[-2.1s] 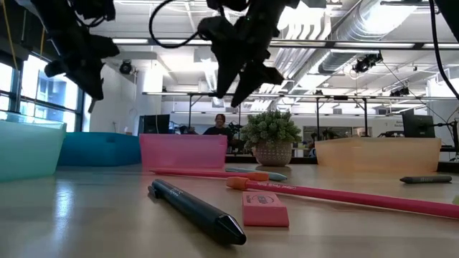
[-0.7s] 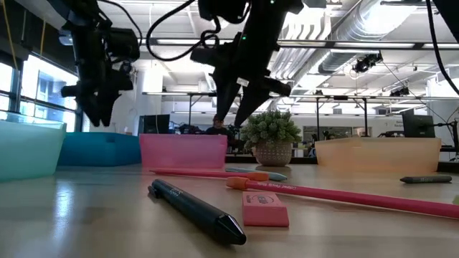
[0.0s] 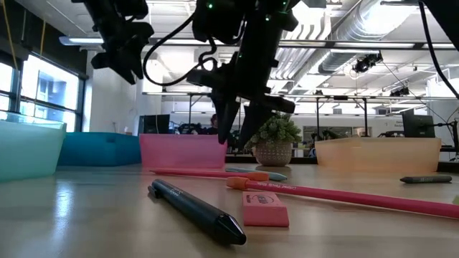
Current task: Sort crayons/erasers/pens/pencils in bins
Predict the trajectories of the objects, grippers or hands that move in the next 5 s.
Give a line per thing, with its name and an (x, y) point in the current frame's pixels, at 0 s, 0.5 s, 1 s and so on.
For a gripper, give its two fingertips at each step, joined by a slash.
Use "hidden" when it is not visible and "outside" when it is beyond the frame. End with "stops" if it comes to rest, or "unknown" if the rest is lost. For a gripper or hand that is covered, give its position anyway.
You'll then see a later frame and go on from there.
teal pen: (256, 174) (260, 174) (265, 173) (273, 172) (245, 149) (217, 126) hidden hidden hidden hidden hidden
robot's left gripper: (134, 83)/(141, 79) (134, 83)/(141, 79) (135, 83)/(141, 79) (132, 84)/(137, 80) (122, 89)/(127, 85) (116, 92)/(120, 89) stops
robot's right gripper: (223, 145)/(240, 148) (232, 178)/(247, 179) (256, 180)/(259, 179) (258, 177)/(259, 177) (230, 157)/(230, 157) (202, 125)/(202, 125) (189, 94)/(189, 94) (186, 128)/(186, 128) (189, 137)/(194, 138) (197, 107)/(204, 111) (228, 96)/(229, 101)

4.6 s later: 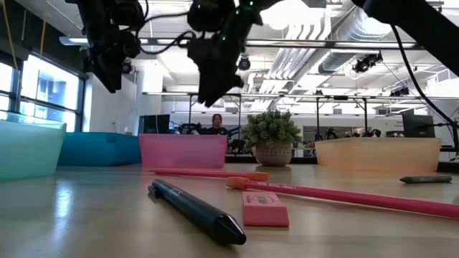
robot's left gripper: (114, 92)/(119, 89) (115, 92)/(119, 88) (116, 90)/(120, 86) (116, 89)/(122, 85) (113, 83)/(121, 78) (92, 68)/(101, 61) (63, 55)/(69, 45) (61, 53)/(65, 43) (63, 53)/(69, 44) (69, 54)/(79, 45) (69, 54)/(79, 45)
robot's right gripper: (201, 103)/(208, 107) (239, 97)/(239, 101) (293, 95)/(292, 99) (382, 99)/(377, 103) (447, 112)/(431, 117) outside/(421, 112) (408, 24)/(365, 45) (390, 11)/(356, 37) outside (425, 18)/(364, 36) outside/(420, 114)

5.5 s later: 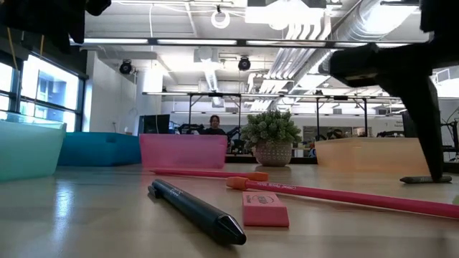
yellow-green eraser: (457, 201) hidden hidden hidden hidden hidden (365, 102) (261, 49) (220, 33) (197, 27) (191, 26)
robot's left gripper: (69, 55)/(79, 46) (69, 55)/(80, 46) (72, 55)/(82, 47) (72, 55)/(82, 47) (73, 55)/(83, 47) (74, 53)/(83, 44) (112, 20)/(119, 2) (128, 12)/outside (144, 28)/(153, 13) (167, 26)/(176, 10) (181, 28)/(191, 12)
robot's right gripper: outside/(438, 179) outside/(450, 191) outside outside outside outside (370, 105)/(356, 105) (252, 43)/(250, 45) (218, 31)/(218, 31) (207, 39)/(208, 39) (192, 27)/(194, 27)

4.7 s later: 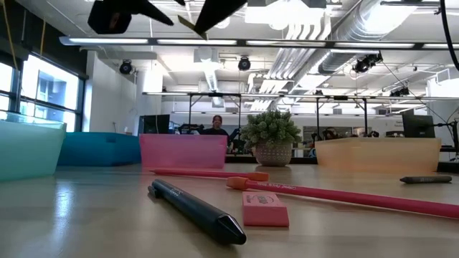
yellow-green eraser: (192, 27) (190, 25) (188, 22) (186, 20) (174, 34) (122, 46) (54, 53) (9, 55) hidden hidden hidden
robot's left gripper: (174, 24)/(183, 8) (185, 28)/(195, 12) (188, 24)/(193, 16) (190, 22)/(191, 20) (181, 33)/(181, 32) (134, 52)/(134, 51) (54, 55)/(55, 55) outside outside outside outside
robot's right gripper: (200, 34)/(201, 33) (191, 26)/(192, 26) (192, 26)/(193, 26) (192, 26)/(193, 26) (189, 25)/(193, 26) (194, 39)/(198, 39) (197, 57)/(202, 57) (195, 61)/(199, 65) (189, 53)/(198, 65) (216, 94)/(229, 104) (240, 119)/(253, 126)

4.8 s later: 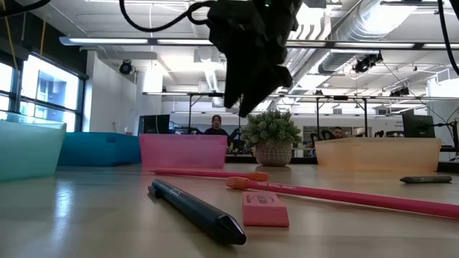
robot's right gripper: (228, 108)/(241, 116) (237, 126)/(248, 132) (247, 138)/(257, 140) (242, 136)/(252, 138) (166, 88)/(176, 99) (127, 40)/(138, 54) (193, 109)/(204, 119) (227, 130)/(235, 134) (245, 164)/(251, 163) (256, 182)/(260, 178) (265, 184)/(267, 182)

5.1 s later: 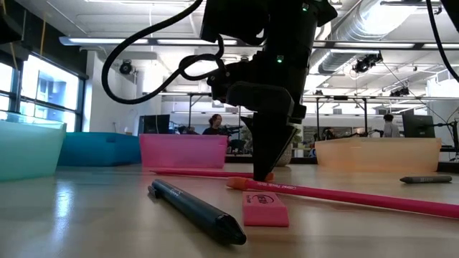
red pencil with orange cap eraser: (213, 174) (219, 173) (231, 150) (244, 118) (264, 59) (296, 39) (341, 44) (363, 89) (374, 125) hidden hidden
robot's left gripper: outside outside outside outside outside (111, 40)/(107, 29) (169, 31)/(171, 20) (183, 40)/(187, 31) (184, 44)/(189, 35) (184, 43)/(188, 34) (183, 42)/(187, 32)
robot's right gripper: (267, 184)/(268, 183) (271, 181)/(272, 180) (280, 174)/(281, 173) (283, 122)/(283, 122) (302, 65)/(303, 65) (326, 43)/(326, 43) (356, 49)/(356, 49) (382, 93)/(382, 93) (393, 129)/(394, 129) (396, 147)/(397, 147) (392, 150)/(398, 148)

